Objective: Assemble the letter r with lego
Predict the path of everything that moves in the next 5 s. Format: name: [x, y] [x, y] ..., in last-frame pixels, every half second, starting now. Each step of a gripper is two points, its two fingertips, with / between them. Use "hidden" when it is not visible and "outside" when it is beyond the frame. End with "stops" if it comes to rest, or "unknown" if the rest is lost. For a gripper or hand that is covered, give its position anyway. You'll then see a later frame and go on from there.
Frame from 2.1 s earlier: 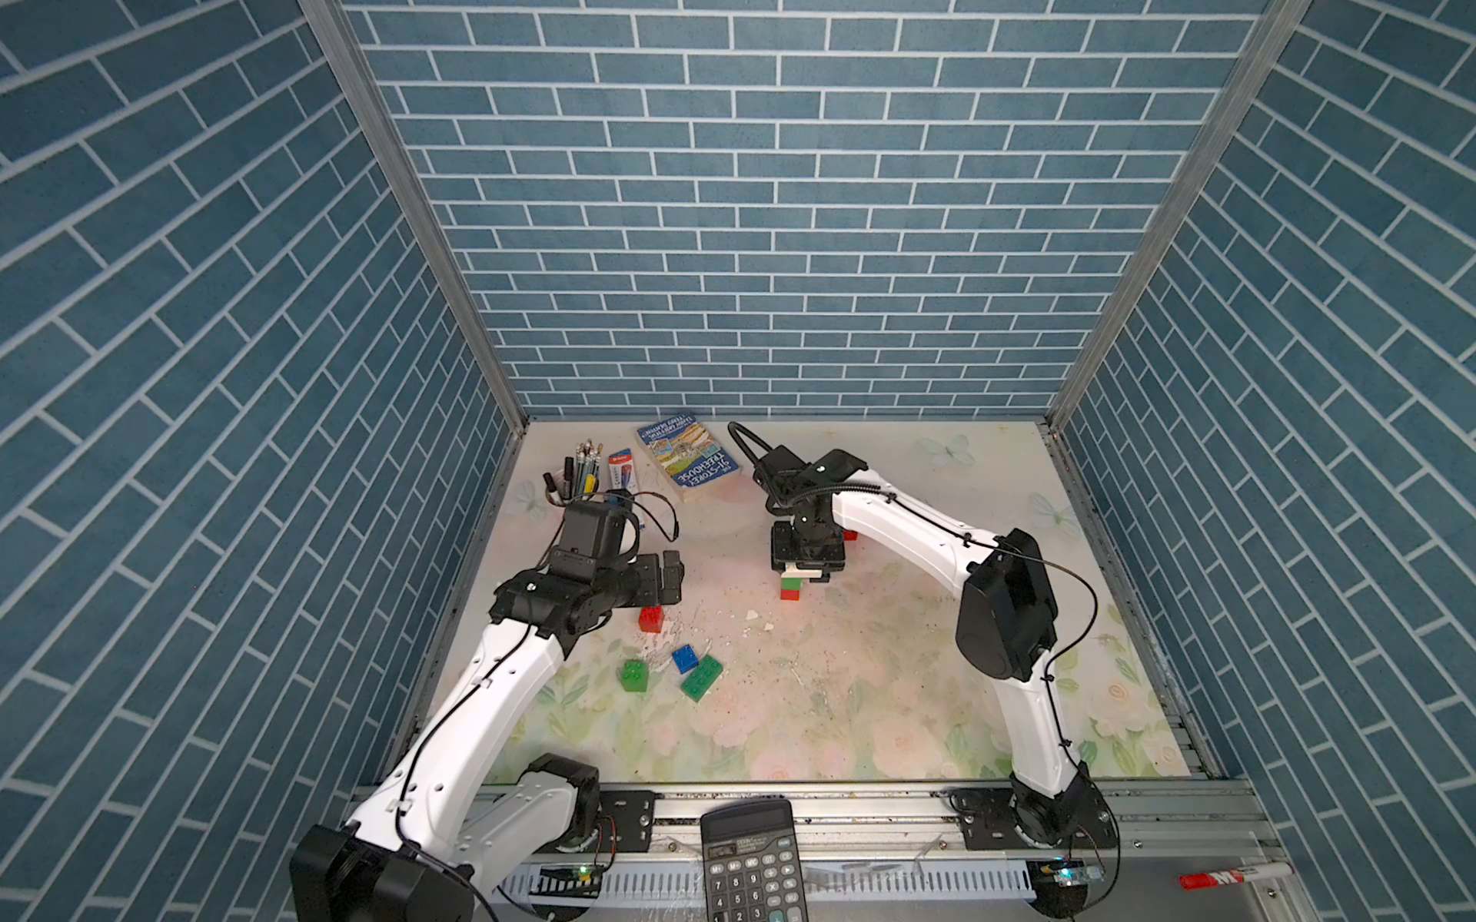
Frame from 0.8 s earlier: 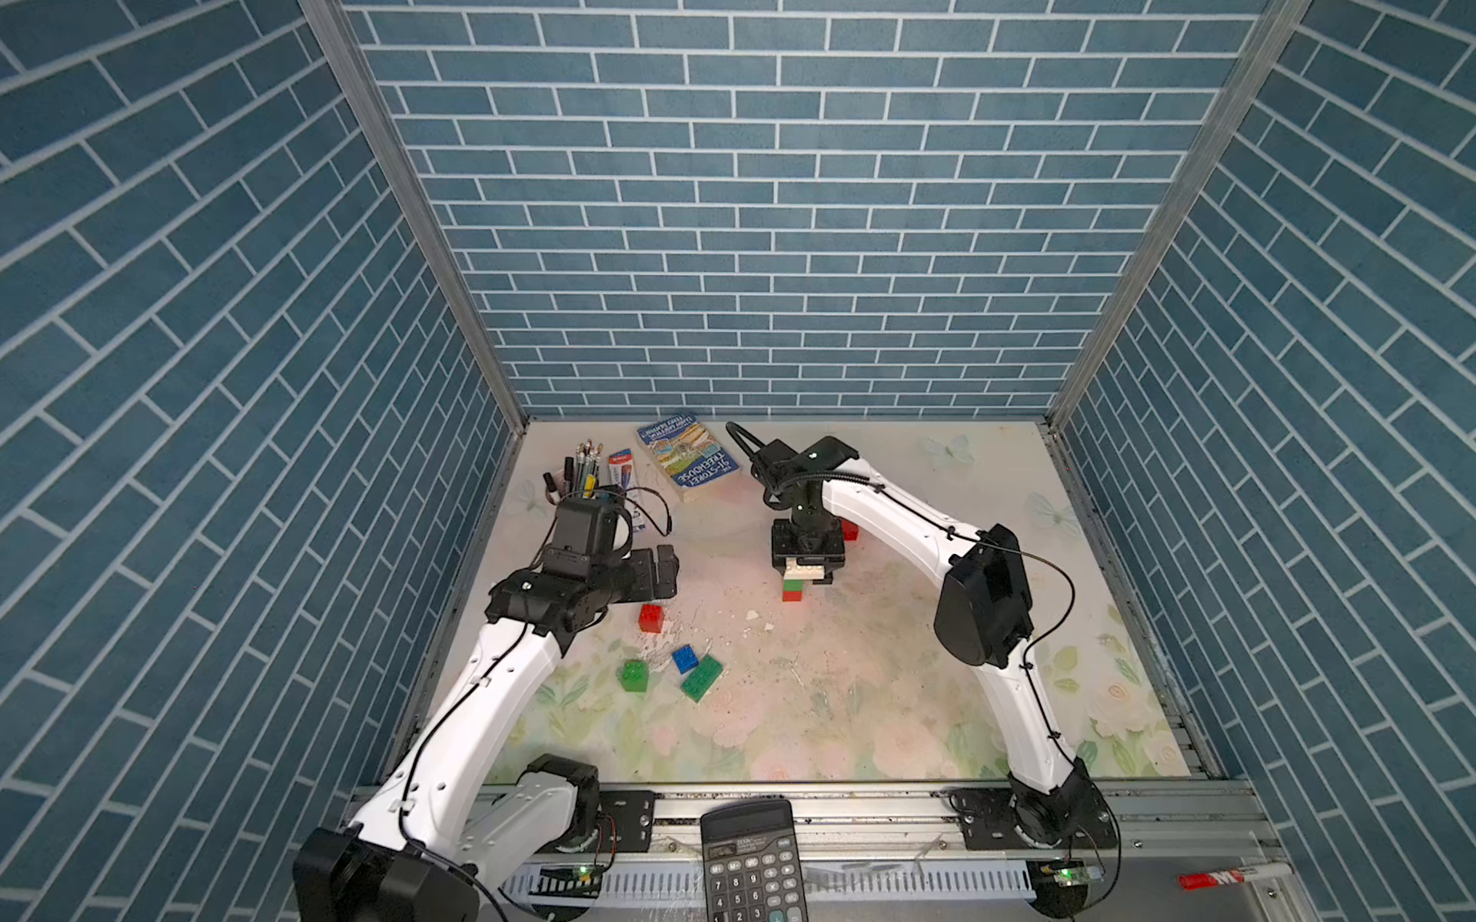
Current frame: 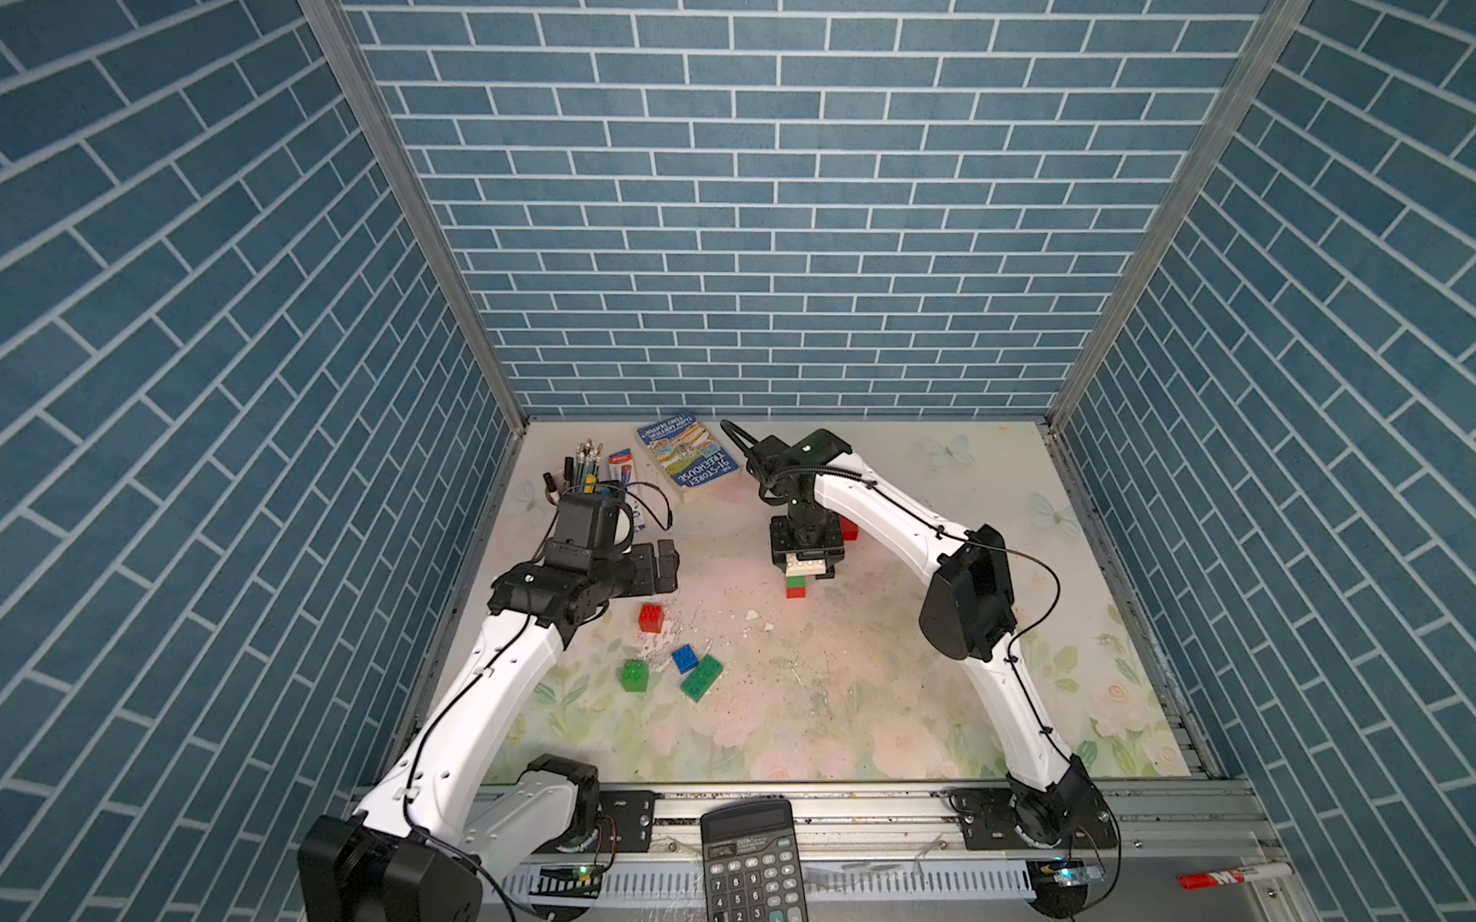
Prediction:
white and black lego piece: [809, 567] [809, 567] [812, 565] [812, 563] [813, 560] [839, 560] [860, 562] [860, 562] hidden hidden [860, 562]
red and green lego stack: [796, 581] [796, 581] [798, 579] [796, 577] [796, 575] [813, 573] [828, 572] stops
robot's left gripper: [618, 564]/[678, 559] [618, 562]/[678, 557] [619, 560]/[679, 555] [620, 561]/[680, 556] [621, 559]/[680, 553] [622, 556]/[681, 551] [642, 549]/[699, 548] [781, 519]/[824, 547] [846, 532]/[877, 567] [849, 538]/[872, 568] [851, 551]/[868, 574]
robot's right gripper: [789, 568]/[825, 566] [788, 566]/[825, 564] [790, 564]/[827, 561] [789, 561]/[828, 560] [784, 562]/[830, 559] [783, 551]/[831, 548] [807, 546]/[857, 543] [917, 572]/[969, 587] [943, 573]/[991, 597] [957, 593]/[1006, 618] [959, 596]/[1008, 620]

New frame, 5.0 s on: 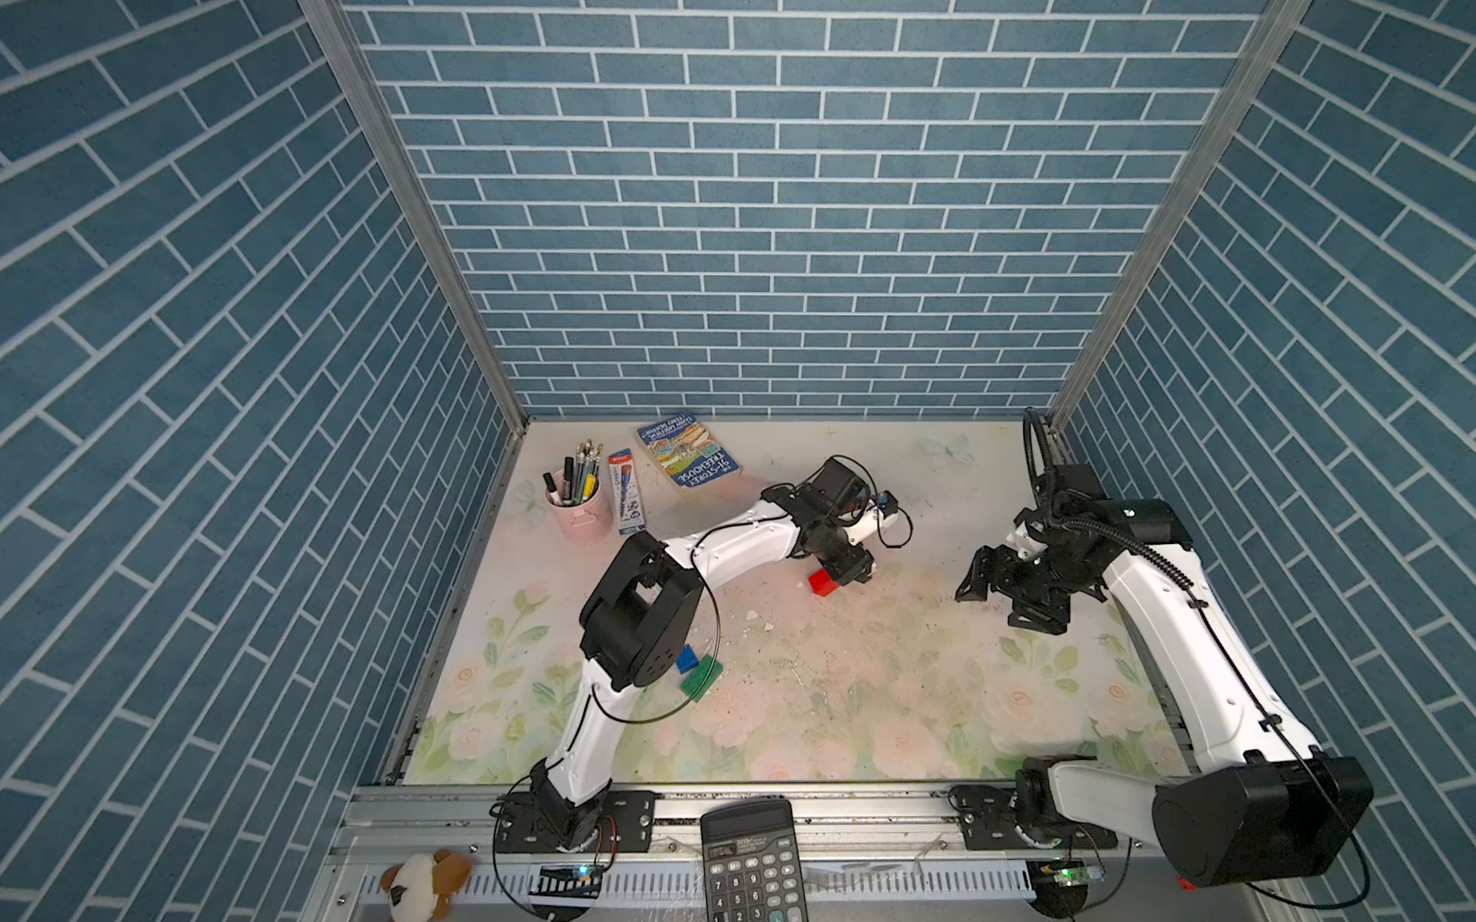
white and black lego piece: [860, 562] [861, 565] [864, 569] [846, 552] [819, 525] [807, 507] [807, 502] [807, 498] hidden hidden hidden
red and green lego stack: [830, 576] [831, 577] [834, 582] [823, 573] [804, 553] [796, 542] [798, 535] stops
robot's left gripper: [852, 550]/[868, 573] [851, 555]/[866, 575] [852, 558]/[863, 571] [825, 535]/[839, 543] [794, 515]/[809, 517] [789, 510]/[804, 509] [790, 506]/[804, 502] stops
robot's right gripper: [960, 596]/[1008, 620] [962, 596]/[1011, 621] [963, 596]/[1012, 621] [951, 580]/[997, 605] [912, 565]/[951, 581] [828, 545]/[866, 550] [803, 532]/[833, 535] [795, 530]/[819, 531] [789, 523]/[813, 524] stops

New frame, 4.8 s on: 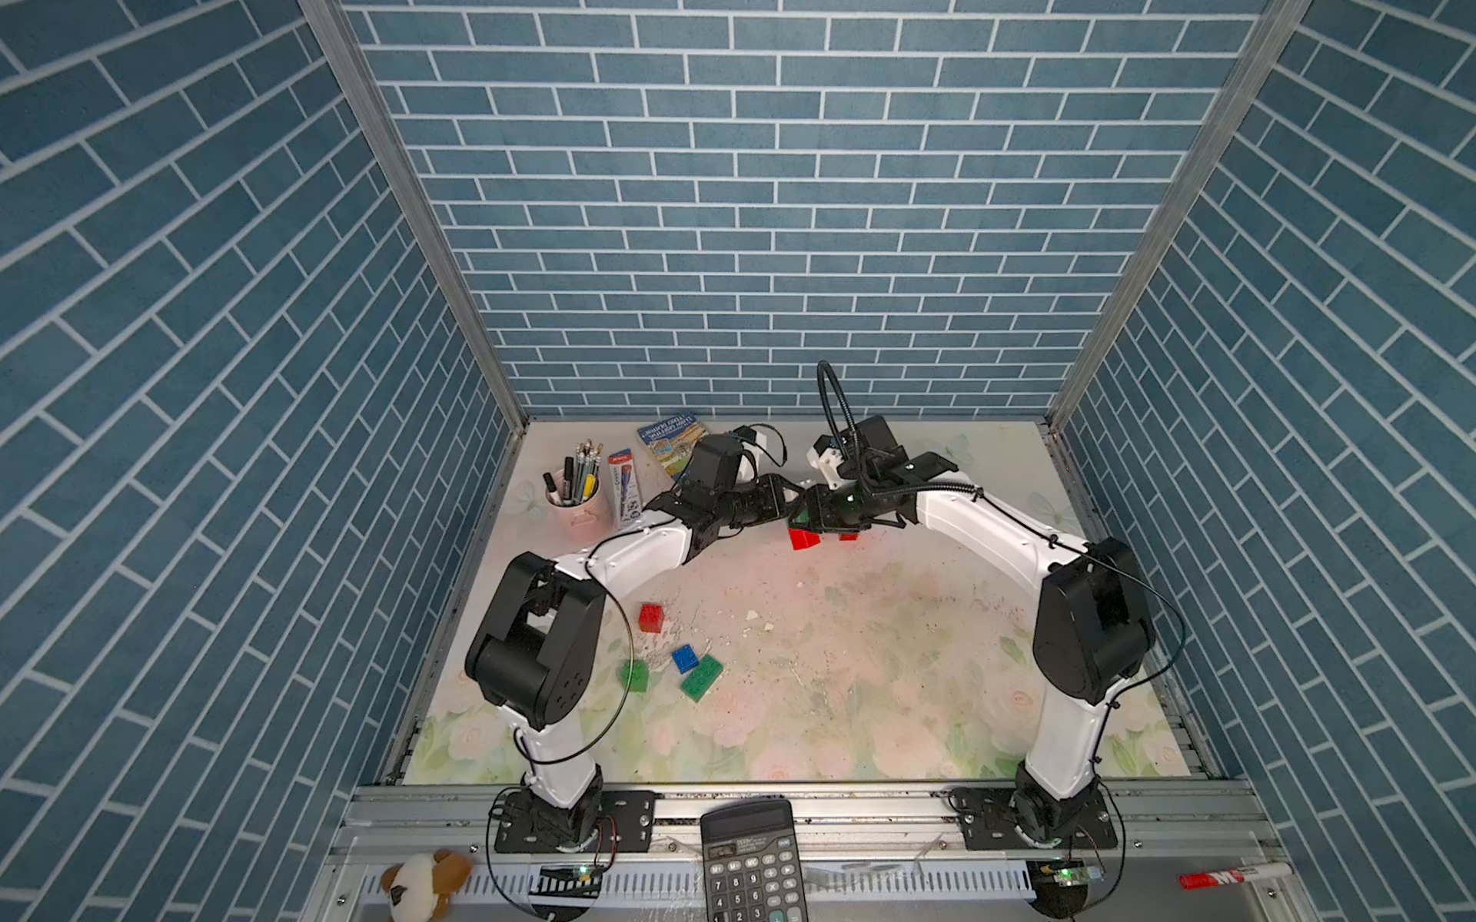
robot's left gripper: [792, 498]/[805, 494] [789, 500]/[806, 495] [773, 499]/[806, 491] [693, 518]/[742, 510] [635, 540]/[695, 531] [611, 545]/[672, 534] [602, 547]/[663, 535] [597, 547]/[659, 534] [598, 550]/[660, 537] [614, 574]/[673, 559] [662, 612]/[725, 606]
robot's right gripper: [788, 523]/[809, 523] [789, 526]/[804, 526] [796, 525]/[811, 525] [793, 529]/[809, 528] [785, 537]/[801, 535] [777, 528]/[793, 526] [763, 527]/[796, 525] [755, 523]/[787, 523] [767, 499]/[800, 502] [820, 507]/[855, 511] [872, 533]/[909, 537]

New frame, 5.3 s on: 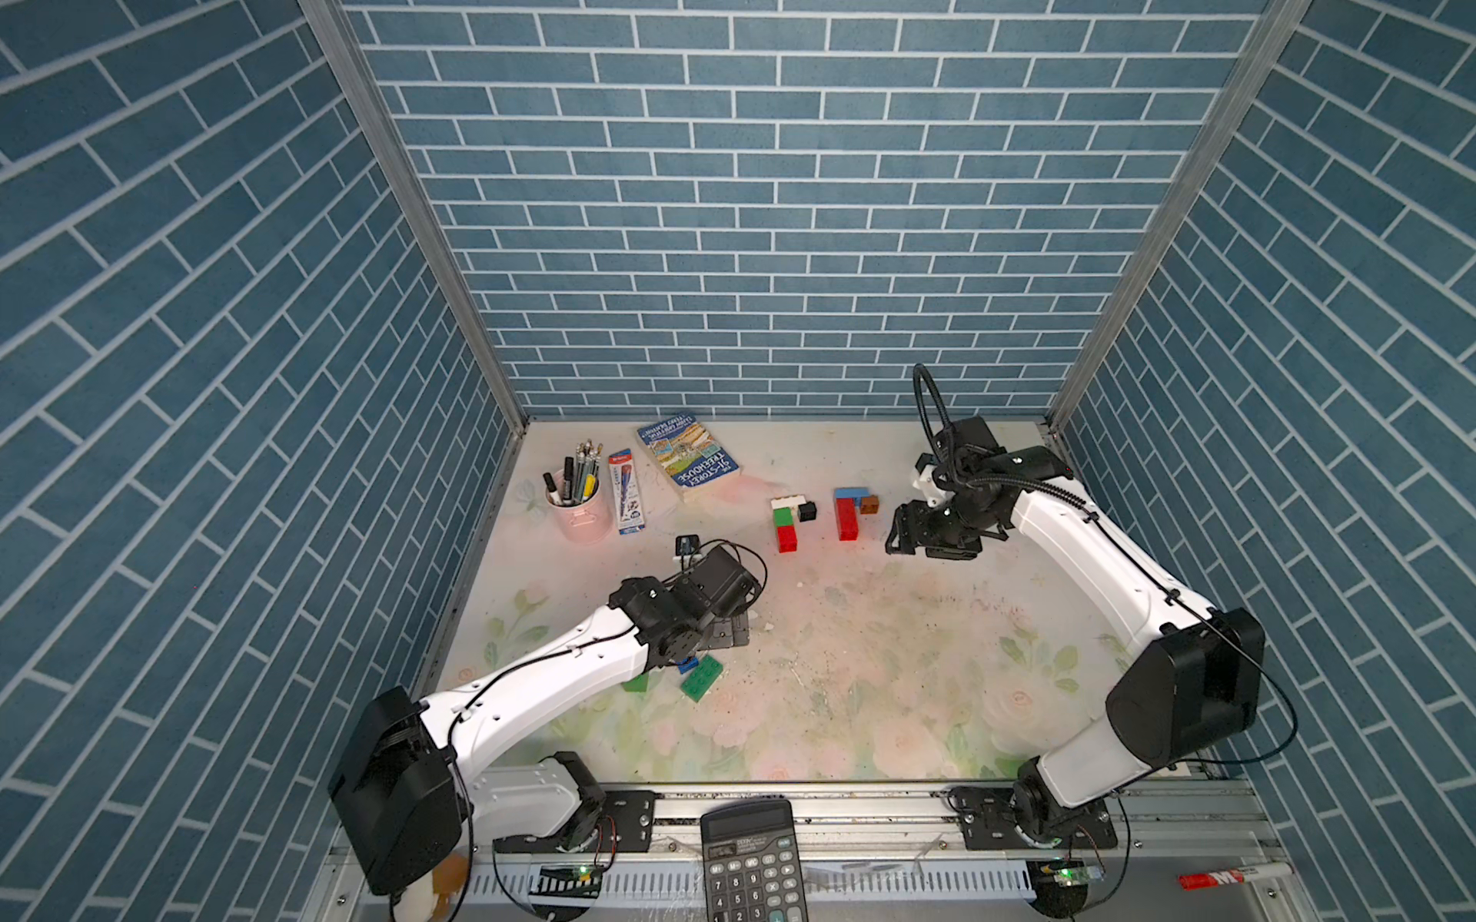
robot's left gripper: [671, 625]/[734, 619] [630, 626]/[692, 614] [637, 622]/[689, 616] [645, 620]/[680, 616] [656, 617]/[676, 615] [672, 598]/[691, 596] [703, 584]/[722, 582] [689, 581]/[735, 576] [627, 619]/[683, 609] [615, 683]/[660, 674] [630, 680]/[661, 674]
robot's right gripper: [888, 548]/[926, 552] [884, 548]/[921, 554] [873, 526]/[909, 535] [868, 518]/[904, 526] [865, 511]/[900, 519] [867, 513]/[902, 522] [876, 537]/[913, 546] [880, 544]/[921, 552] [873, 547]/[914, 555] [858, 578]/[901, 582] [863, 575]/[905, 578]

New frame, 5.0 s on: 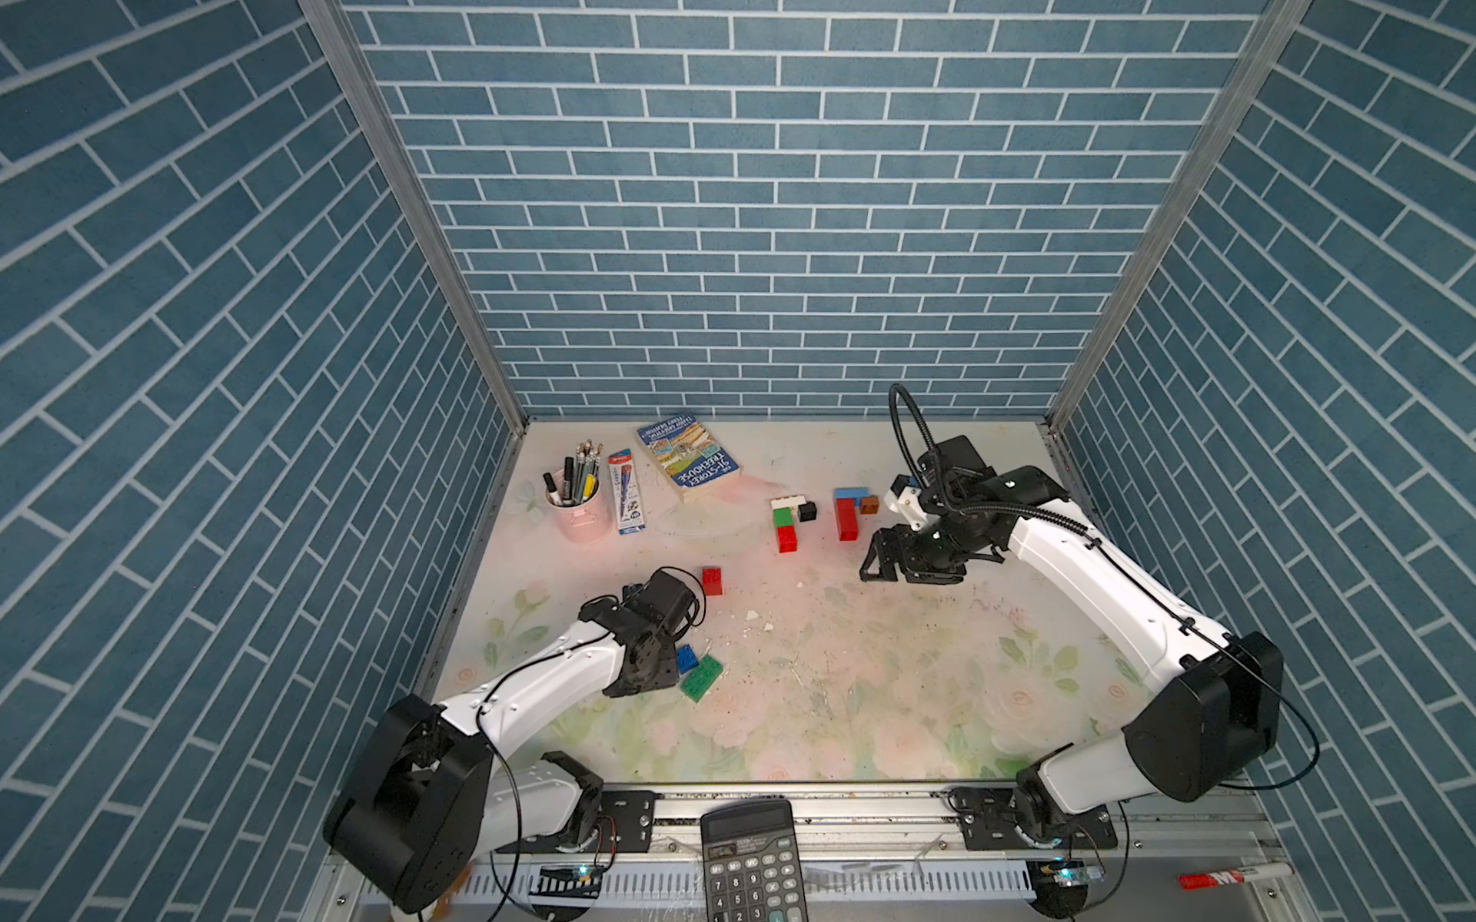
robot's left gripper: [630, 680]/[660, 674] [640, 666]/[661, 662] [672, 597]/[692, 593] [700, 573]/[719, 571] stops
robot's right gripper: [863, 575]/[906, 578] [862, 574]/[905, 578] [868, 568]/[911, 573] [881, 559]/[924, 567] [882, 552]/[925, 561] [879, 548]/[922, 557] [877, 541]/[919, 551] [871, 534]/[912, 545] [868, 528]/[909, 539] [863, 520]/[904, 531] [857, 511]/[900, 522]

